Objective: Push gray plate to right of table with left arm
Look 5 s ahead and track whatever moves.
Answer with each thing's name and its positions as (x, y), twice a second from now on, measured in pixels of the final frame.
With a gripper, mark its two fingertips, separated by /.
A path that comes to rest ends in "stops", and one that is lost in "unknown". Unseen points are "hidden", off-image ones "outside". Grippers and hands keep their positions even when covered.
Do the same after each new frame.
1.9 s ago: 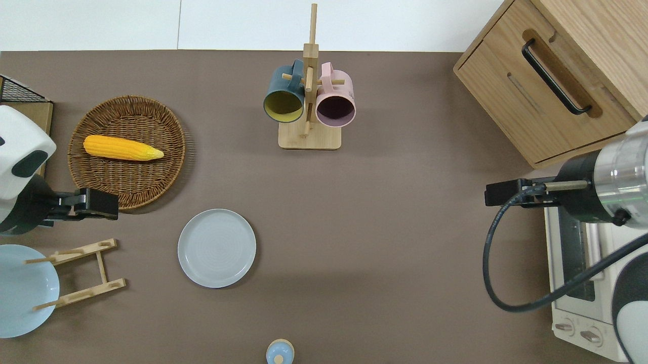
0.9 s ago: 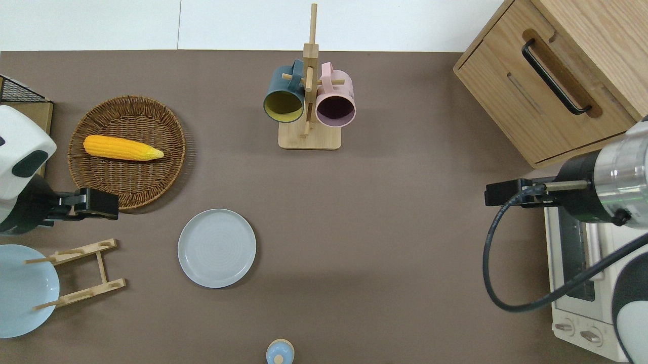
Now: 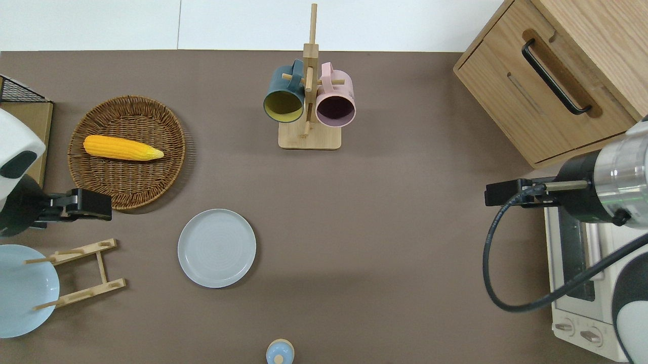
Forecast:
left gripper: (110, 204)/(110, 210) (107, 206)/(107, 212) (96, 220)/(96, 226) (113, 222)/(113, 228) (136, 223)/(136, 229) (157, 229)/(157, 235) (172, 238)/(172, 243) (189, 252)/(189, 257) (195, 257)/(195, 261) stops

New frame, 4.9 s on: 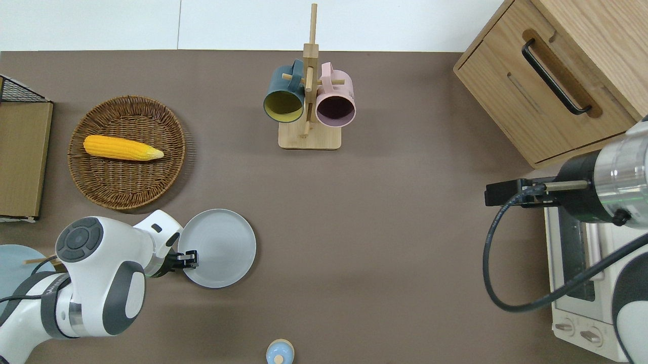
gray plate: (217, 248) (219, 252) (222, 252) (239, 254) (272, 256) (297, 259) (313, 258) (328, 257) (341, 257) (349, 257) (361, 259)
left gripper: (196, 258)/(196, 262) (196, 253)/(196, 257) (198, 253)/(198, 257) (216, 254)/(217, 258) (254, 258)/(255, 262) (282, 263)/(283, 267) (298, 262)/(299, 266) (314, 261)/(315, 265) (328, 261)/(329, 265) (335, 262)/(336, 266) (348, 264)/(350, 268)

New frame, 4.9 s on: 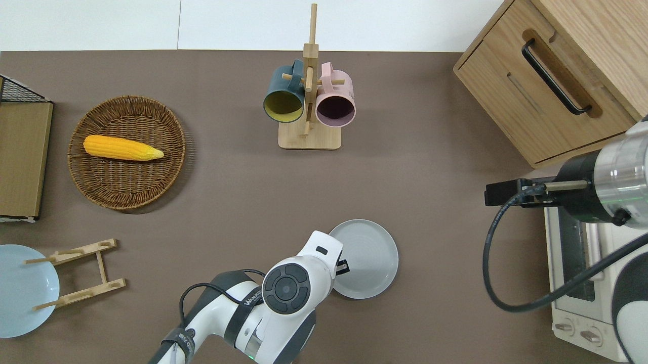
gray plate: (359, 259) (372, 260) (388, 261) stops
left gripper: (346, 264)/(348, 268) (360, 265)/(362, 269) (376, 268)/(378, 272) (377, 265)/(379, 269) (376, 258)/(378, 262) (335, 237)/(336, 242) (236, 207)/(236, 213) (193, 207)/(193, 213) (176, 212)/(176, 218) (164, 216)/(164, 222) (155, 214)/(155, 220)

